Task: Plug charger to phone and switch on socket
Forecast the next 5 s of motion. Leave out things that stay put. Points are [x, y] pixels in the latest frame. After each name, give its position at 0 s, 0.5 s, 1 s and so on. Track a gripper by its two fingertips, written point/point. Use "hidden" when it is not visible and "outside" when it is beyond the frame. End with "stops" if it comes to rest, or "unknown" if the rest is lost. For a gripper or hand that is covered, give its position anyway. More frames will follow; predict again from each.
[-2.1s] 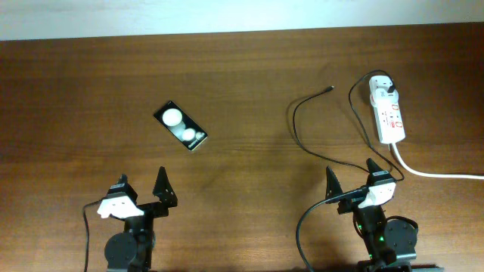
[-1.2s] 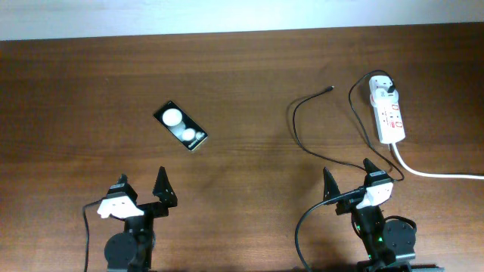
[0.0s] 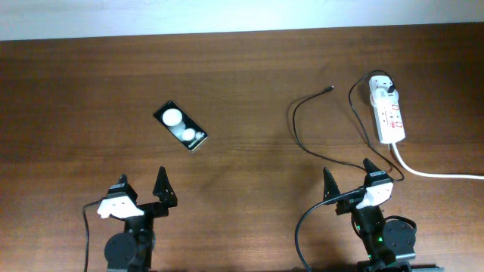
black smartphone: [181, 125] [181, 125] [181, 125] [181, 125] [181, 125] [181, 125] [181, 125] [181, 125] [181, 125] [180, 131] [178, 138]
robot's left gripper: [126, 176]/[162, 168] [126, 176]/[162, 168] [146, 170]/[177, 169] [125, 171]/[165, 168] [126, 176]/[167, 170] [137, 167]/[172, 145] [145, 135]/[176, 110] [154, 132]/[181, 108] [164, 131]/[188, 108] [168, 135]/[191, 113] [169, 147]/[188, 130]

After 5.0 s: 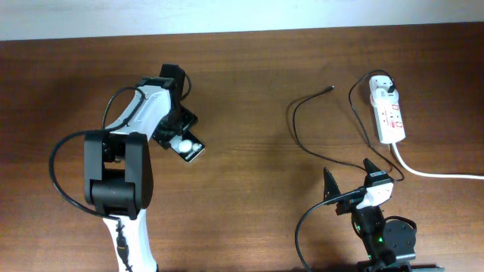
black smartphone: [178, 138] [177, 141] [163, 137] [143, 164] [190, 155] [226, 155] [233, 154] [232, 155] [231, 157] stops
robot's left gripper: [169, 147]/[188, 130] [170, 145]/[188, 130] [156, 134]/[178, 117] [113, 176]/[141, 152] [182, 162]/[201, 142] [221, 164]/[233, 141] [227, 162]/[237, 137] [226, 162]/[237, 138] [224, 166]/[236, 143] [223, 166]/[235, 144] [221, 168]/[234, 146]
robot's right gripper: [326, 168]/[364, 160] [326, 168]/[364, 160] [326, 168]/[364, 160] [326, 168]/[364, 160] [326, 168]/[364, 160] [326, 168]/[364, 160] [326, 168]/[364, 160] [326, 168]/[364, 160] [326, 168]/[364, 160] [299, 196]/[299, 199] [298, 175]/[315, 176]

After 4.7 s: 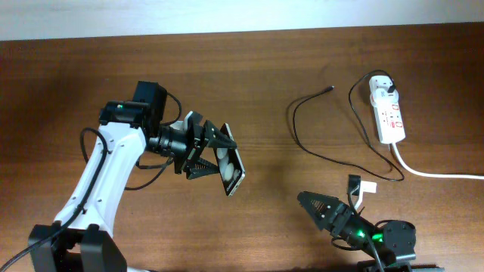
black smartphone: [229, 159] [229, 160] [228, 160] [228, 159] [237, 160] [244, 159] [250, 156] [259, 159] [258, 154] [245, 153] [231, 151]
robot's left gripper: [222, 167]/[235, 145] [221, 168]/[234, 146] [221, 168]/[234, 146] [220, 167]/[233, 146] [209, 164]/[226, 137] [101, 212]/[145, 192] [196, 171]/[210, 156] [175, 169]/[181, 160] [198, 171]/[193, 157] [213, 170]/[212, 142] [223, 153]/[220, 135]
robot's right gripper: [300, 194]/[302, 194] [272, 166]/[301, 160] [211, 174]/[248, 169] [223, 167]/[230, 167] [236, 168]/[237, 168] [250, 170]/[250, 170] [255, 165]/[255, 165] [265, 168]/[266, 168] [263, 159]/[264, 159] [238, 152]/[239, 152] [231, 158]/[231, 158]

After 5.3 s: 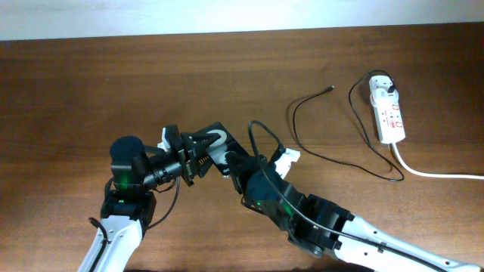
black smartphone: [223, 150] [216, 152] [209, 155] [216, 182] [214, 181] [213, 180] [212, 180] [212, 180] [211, 179] [214, 171] [221, 156]
black charger cable: [351, 130] [351, 130] [351, 130] [351, 130] [351, 130] [351, 130] [351, 130] [351, 130] [351, 131] [353, 137] [357, 150]
robot's left gripper: [221, 149]/[219, 136] [221, 145]/[220, 143] [214, 151]/[214, 150] [221, 180]/[221, 180] [219, 179]/[219, 178] [219, 179]/[219, 179] [219, 179]/[219, 178] [216, 177]/[216, 177] [216, 177]/[216, 177] [214, 164]/[214, 164] [220, 149]/[221, 149]
robot's right gripper: [230, 156]/[230, 156] [224, 155]/[224, 156] [235, 170]/[252, 200] [292, 164]/[325, 183] [304, 128]/[342, 140] [304, 81]/[334, 92] [303, 83]/[328, 95] [314, 90]/[323, 95] [315, 94]/[315, 94] [302, 92]/[302, 92] [307, 126]/[307, 126]

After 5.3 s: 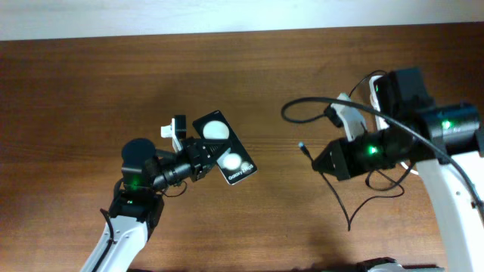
black charger cable: [358, 157] [339, 174] [332, 174] [331, 174] [330, 174] [329, 173] stops
robot's right gripper: [315, 165]/[316, 165] [276, 206]/[276, 206] [269, 205]/[269, 205] [263, 197]/[264, 197] [265, 198]/[265, 198] [263, 196]/[264, 196] [262, 194]/[262, 194] [262, 194]/[262, 194] [259, 190]/[259, 190] [254, 196]/[260, 193] [253, 193]/[262, 190]

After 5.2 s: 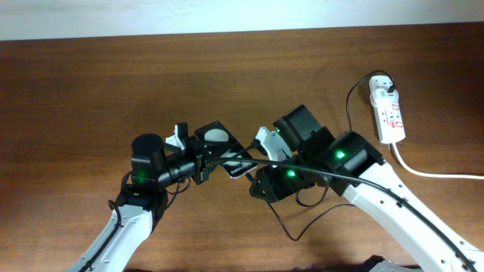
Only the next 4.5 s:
black smartphone: [226, 150] [227, 149] [228, 147] [230, 159] [246, 144] [255, 136] [254, 139] [256, 142] stops
robot's left gripper: [229, 146]/[229, 146] [230, 146]/[230, 145] [230, 139]/[230, 138] [235, 157]/[235, 157] [242, 127]/[242, 127] [257, 132]/[258, 132] [257, 137]/[260, 135] [255, 141]/[272, 134] [252, 140]/[275, 131] [248, 143]/[272, 133]
robot's right gripper: [252, 193]/[260, 189] [254, 188]/[254, 188] [250, 184]/[250, 184] [255, 193]/[267, 188] [260, 195]/[295, 181] stops

